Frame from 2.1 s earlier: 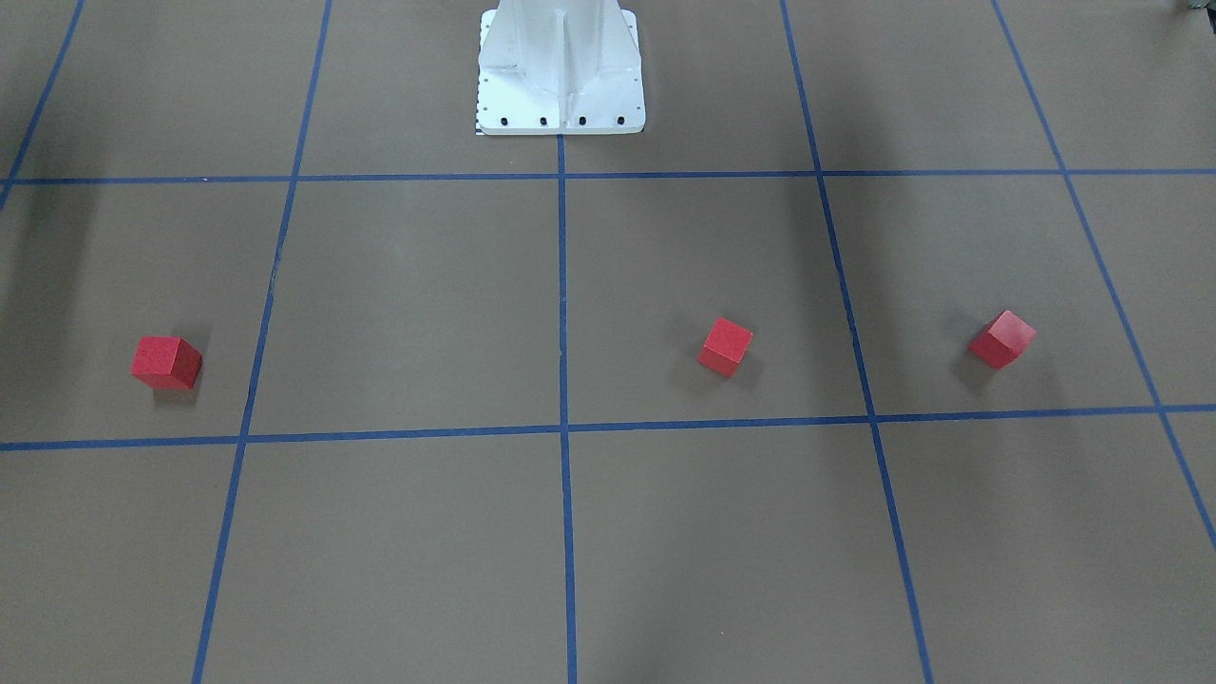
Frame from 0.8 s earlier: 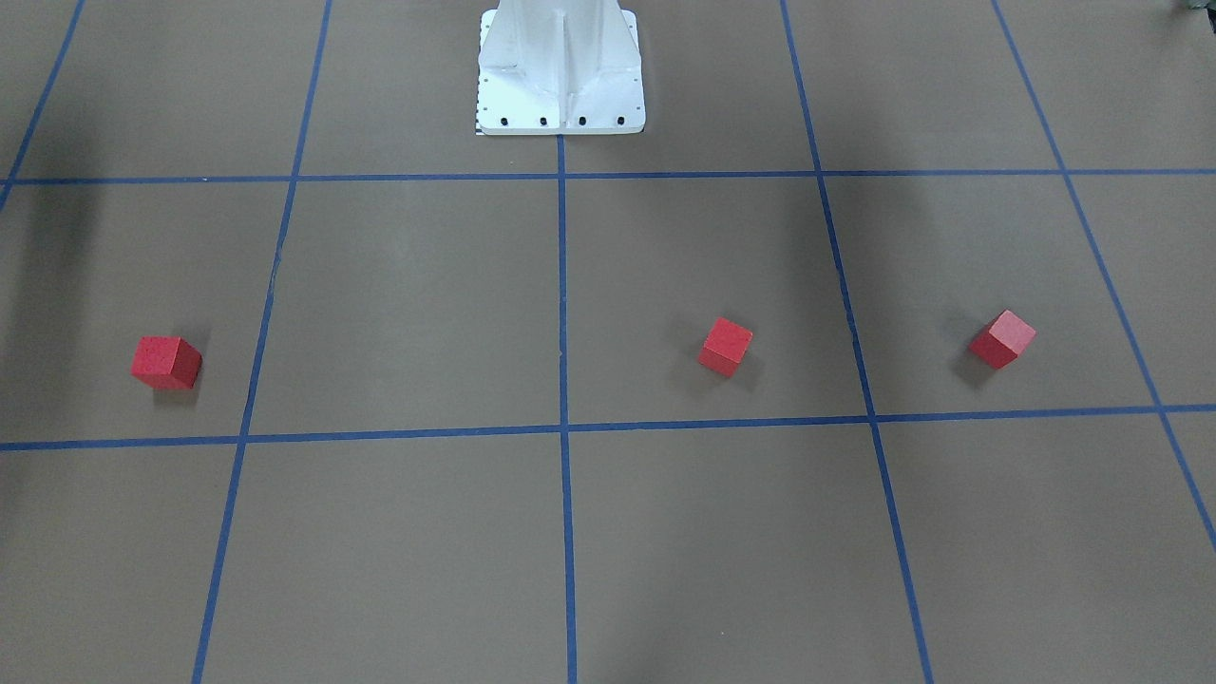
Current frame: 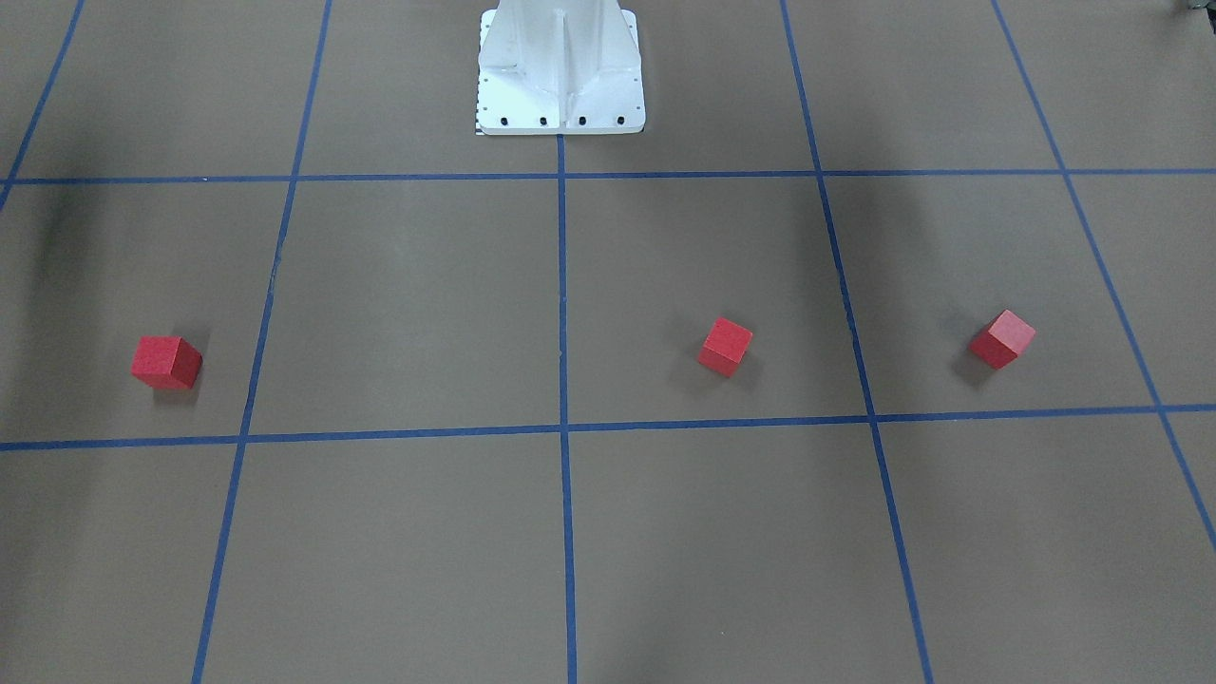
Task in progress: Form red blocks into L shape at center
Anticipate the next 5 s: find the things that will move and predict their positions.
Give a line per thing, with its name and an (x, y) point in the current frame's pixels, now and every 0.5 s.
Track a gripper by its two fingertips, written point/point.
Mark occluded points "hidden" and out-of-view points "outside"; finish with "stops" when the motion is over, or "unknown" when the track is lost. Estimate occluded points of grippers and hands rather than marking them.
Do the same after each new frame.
red cube block: (167, 363) (167, 363) (167, 363) (167, 363) (173, 364) (233, 351) (363, 319) (469, 294) (515, 287) (560, 280) (565, 281)
robot's right gripper: outside (127, 357)/(43, 368) (179, 367)/(100, 375) (189, 373)/(114, 380) (184, 378)/(141, 382) (222, 364)/(178, 371) (365, 341)/(322, 346) (498, 304)/(458, 303) (565, 295)/(526, 294) (581, 289)/(543, 288) (583, 295)/(545, 293)

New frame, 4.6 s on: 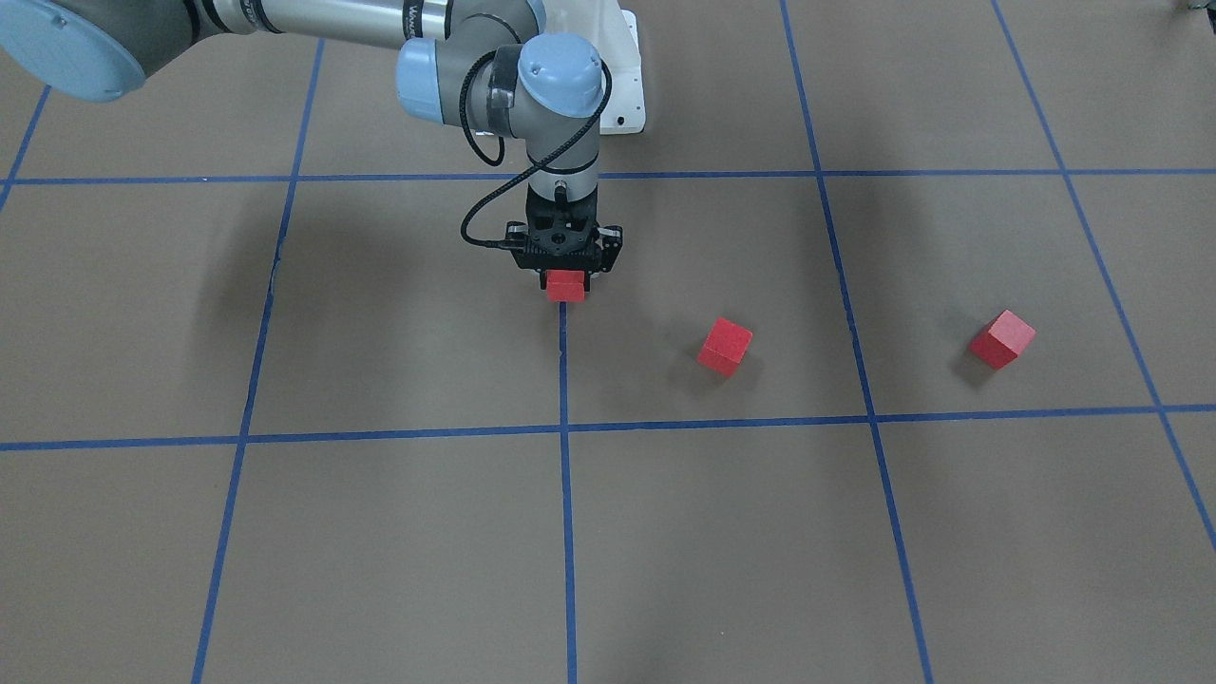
robot's left gripper: outside outside outside outside (1164, 317)/(1086, 281) (960, 344)/(890, 309) (829, 362)/(761, 335) (766, 375)/(701, 352) (761, 373)/(698, 348) (746, 365)/(706, 348) (729, 346)/(692, 331)
robot's right gripper: (582, 291)/(544, 289) (582, 295)/(545, 293) (586, 294)/(540, 292) (575, 307)/(504, 305) (316, 382)/(220, 391) outside outside stops

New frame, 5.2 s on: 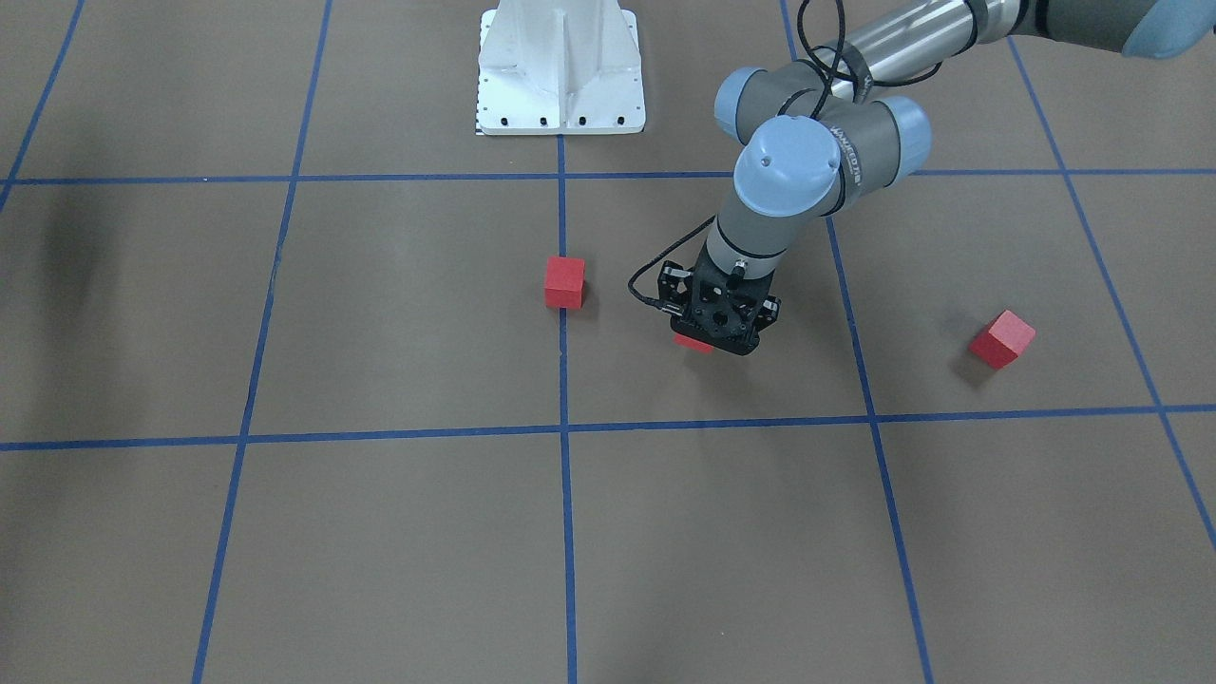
red cube block: (699, 327) hidden hidden hidden (559, 315) stops
robot's left gripper: (701, 338)/(662, 326) (606, 339)/(566, 333) (580, 330)/(541, 327) stops

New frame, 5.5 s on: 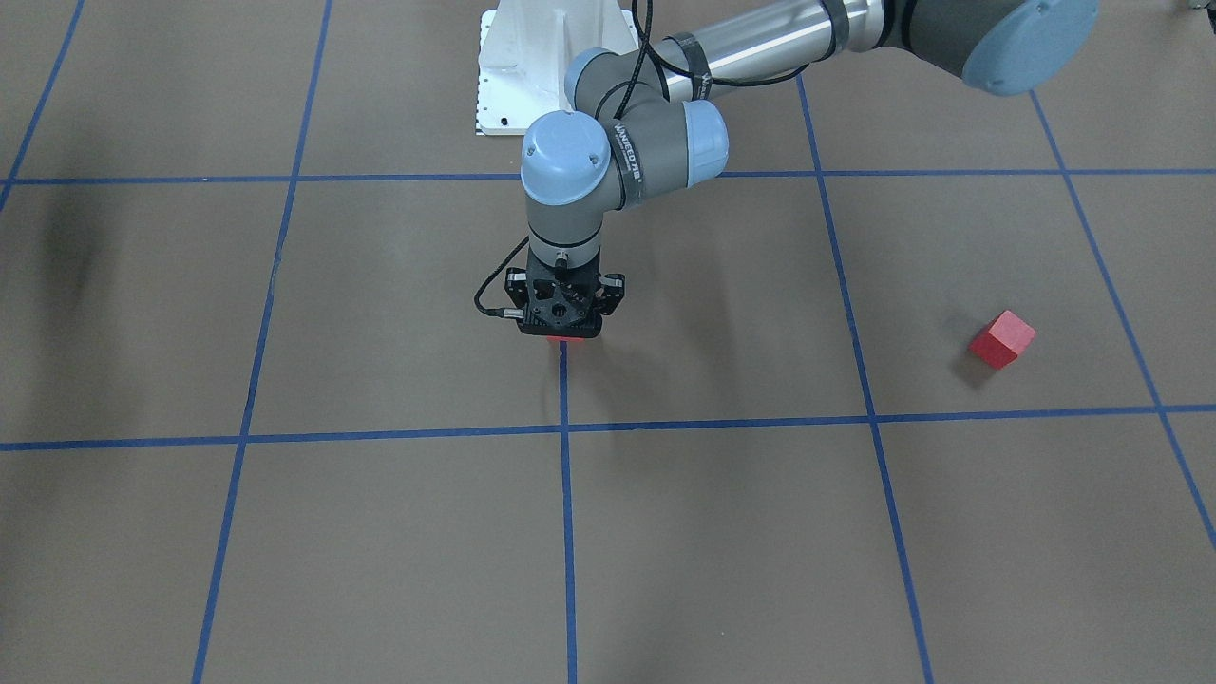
robot's left gripper: (584, 328)/(546, 325) (587, 327)/(543, 324) (593, 321)/(526, 315) (650, 307)/(580, 295) (810, 284)/(740, 263) (966, 285)/(896, 264) (1048, 317)/(985, 283) (1058, 356)/(997, 316) (1060, 362)/(1000, 323) (1058, 360)/(999, 324) (1043, 357)/(990, 325)

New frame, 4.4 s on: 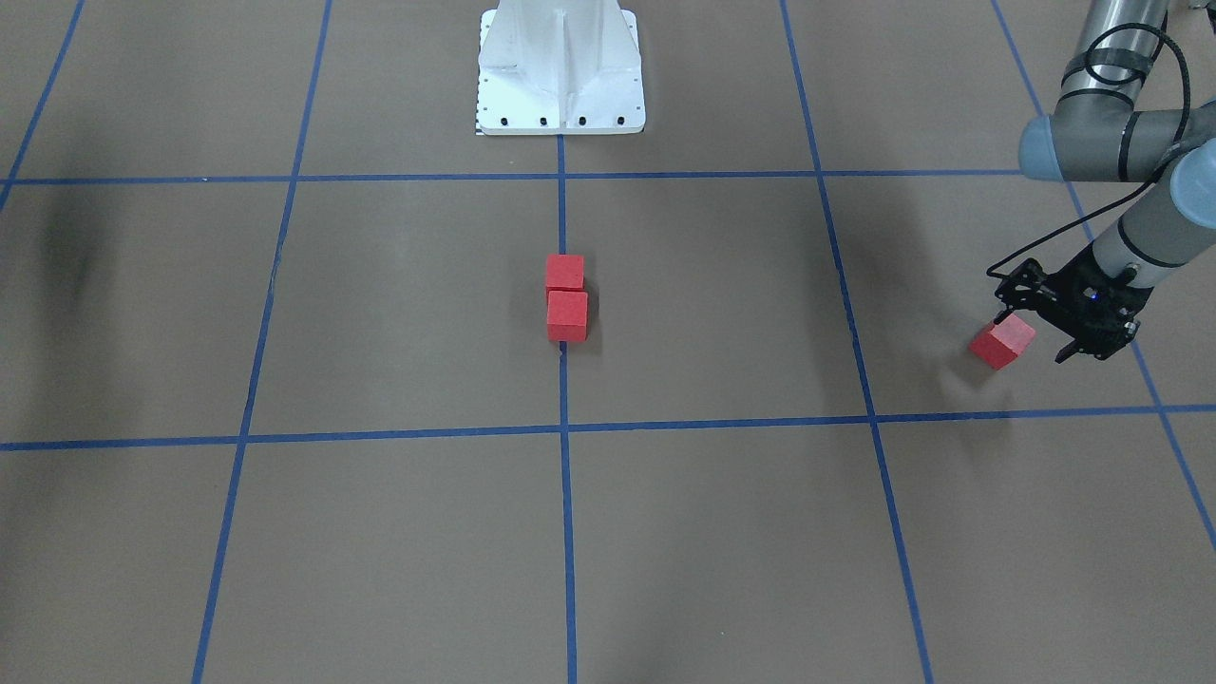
red cube block: (1001, 338) (1001, 338) (1001, 338) (982, 335) (947, 334) (909, 333) (862, 334) (811, 337) (751, 329) (688, 317) (628, 306)
robot's left gripper: (1059, 360)/(1000, 323) (1045, 358)/(992, 326) (1031, 355)/(983, 325) (1003, 348)/(971, 325) (976, 355)/(943, 328) (927, 350)/(897, 318) (904, 347)/(881, 311) (822, 353)/(809, 317) (713, 356)/(711, 321) (653, 341)/(649, 306) (626, 325)/(624, 290)

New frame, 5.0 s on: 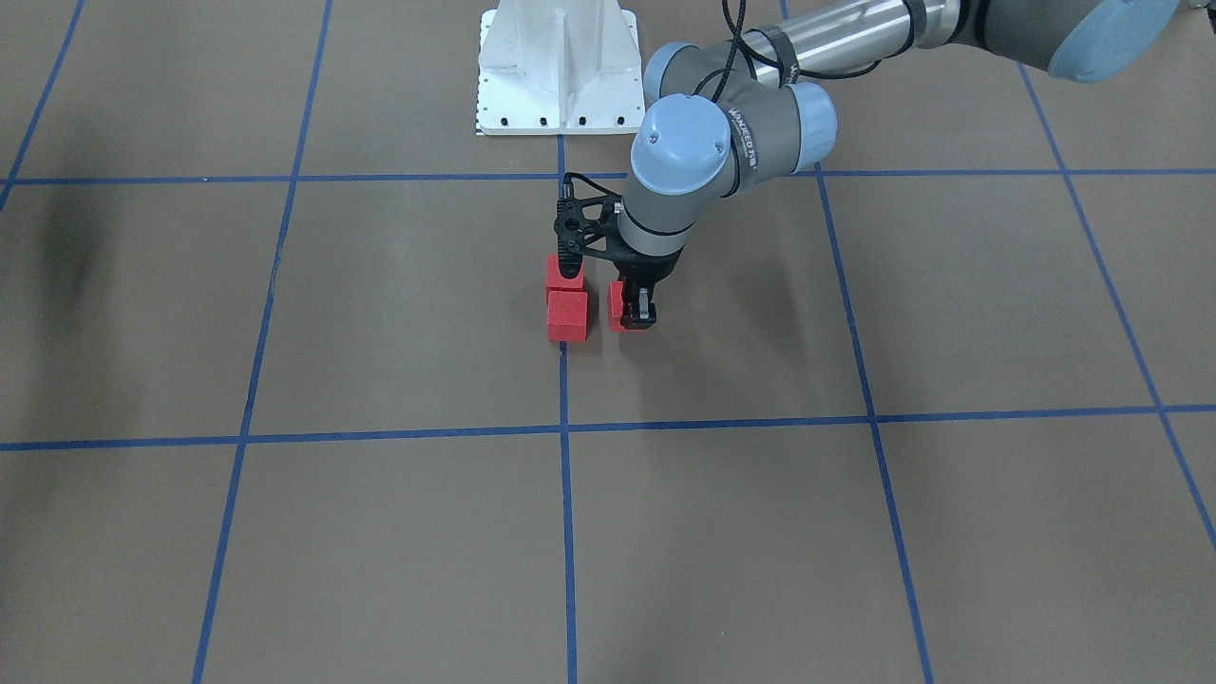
robot's left gripper: (627, 326)/(625, 291) (614, 321)/(612, 286) (602, 325)/(600, 290) (603, 325)/(600, 291) (604, 326)/(601, 292) (607, 329)/(604, 295) (604, 333)/(599, 293) (604, 339)/(597, 279) (630, 354)/(618, 291) (830, 420)/(791, 357) (1117, 411)/(1041, 360)

